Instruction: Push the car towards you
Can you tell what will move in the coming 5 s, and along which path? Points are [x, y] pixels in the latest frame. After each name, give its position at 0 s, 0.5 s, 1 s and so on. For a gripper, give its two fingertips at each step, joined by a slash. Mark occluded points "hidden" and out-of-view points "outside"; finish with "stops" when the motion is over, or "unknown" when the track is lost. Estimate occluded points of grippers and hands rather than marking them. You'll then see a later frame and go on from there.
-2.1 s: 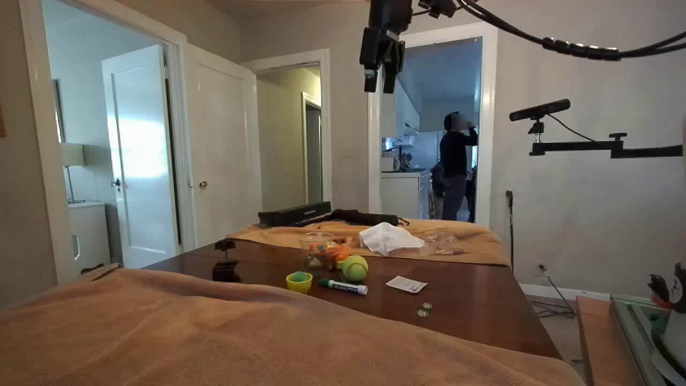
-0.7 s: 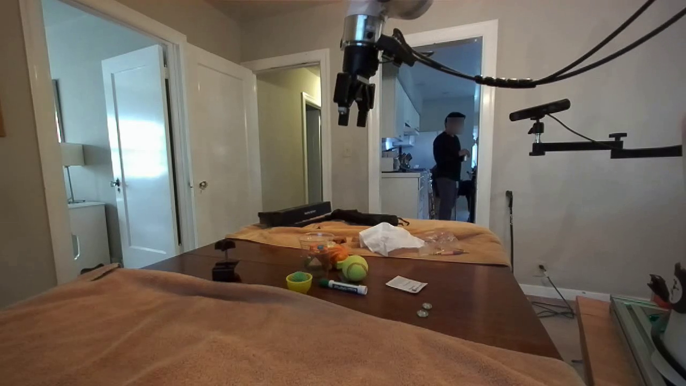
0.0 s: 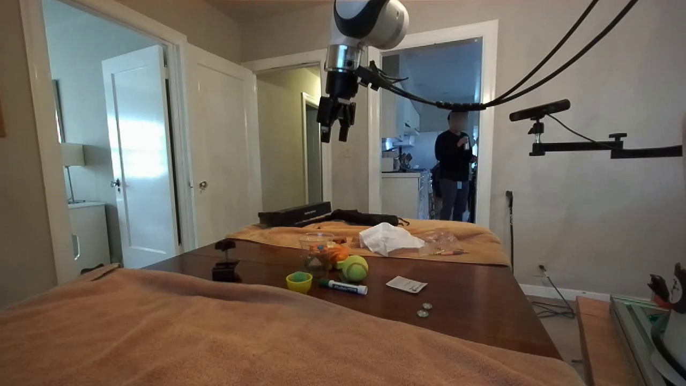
gripper: [343, 140]/[326, 142] [338, 155]/[322, 158] [323, 173]/[308, 176] [320, 183]/[305, 187] [324, 201]/[309, 206] [318, 217]/[303, 223] [310, 228]/[300, 232] [304, 240]/[302, 241] [306, 247]/[305, 247] [313, 249]/[313, 249] [317, 250]/[317, 250]

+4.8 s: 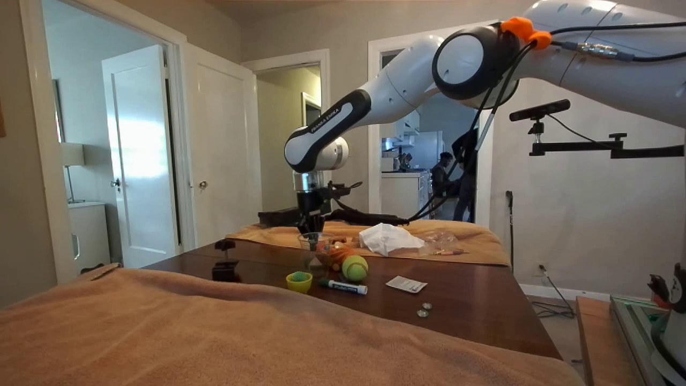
orange toy car: [337, 255] [341, 256] [347, 257] [358, 258] [377, 262] [386, 263] [387, 263] [387, 263] [389, 263] [394, 263] [409, 265]
clear plastic cup: [315, 252] [315, 253] [317, 254] [322, 254] [327, 257] stops
gripper: [316, 250]/[316, 250] [319, 251]/[319, 251] [325, 254]/[325, 254] [333, 256]/[332, 256] [357, 246]/[357, 246] [375, 242]/[375, 242] [374, 237]/[374, 237] [362, 239]/[361, 239] [361, 258]/[361, 258] [366, 263]/[366, 263] [380, 260]/[380, 260]

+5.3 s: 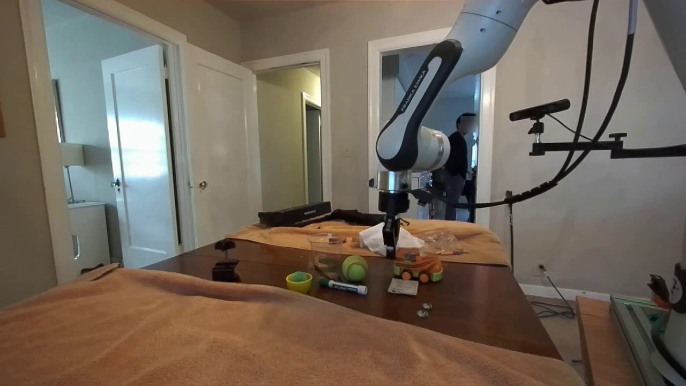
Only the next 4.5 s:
orange toy car: [418, 266] [437, 268] [454, 269] [467, 271] stops
gripper: [391, 258]/[391, 258] [409, 262]/[409, 262] [427, 258]/[427, 258] [436, 252]/[436, 252] [420, 234]/[420, 234] [415, 230]/[415, 230] [408, 235]/[408, 235] [391, 240]/[387, 245] [388, 233]/[373, 244] [389, 224]/[371, 233]

